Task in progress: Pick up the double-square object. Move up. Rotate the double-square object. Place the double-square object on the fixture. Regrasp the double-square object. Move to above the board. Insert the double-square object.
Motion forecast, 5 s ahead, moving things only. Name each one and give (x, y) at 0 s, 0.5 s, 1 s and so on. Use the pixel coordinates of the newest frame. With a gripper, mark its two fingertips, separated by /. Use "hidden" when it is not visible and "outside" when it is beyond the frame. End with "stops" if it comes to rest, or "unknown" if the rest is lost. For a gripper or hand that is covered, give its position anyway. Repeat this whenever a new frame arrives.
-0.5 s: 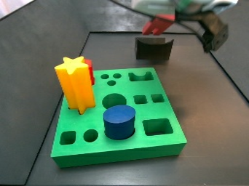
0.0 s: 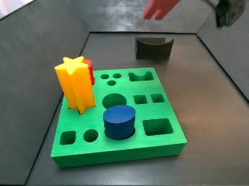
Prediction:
red double-square object: (161, 5) (149, 5) (136, 4) (128, 6) (128, 10) (141, 16) (153, 30) (155, 52) (154, 61) (157, 63) (159, 64)
gripper: outside outside outside outside outside outside (172, 6)/(150, 6) (167, 39)/(146, 40) (166, 47)/(146, 48) (170, 50)/(150, 52) (170, 51)/(151, 52)

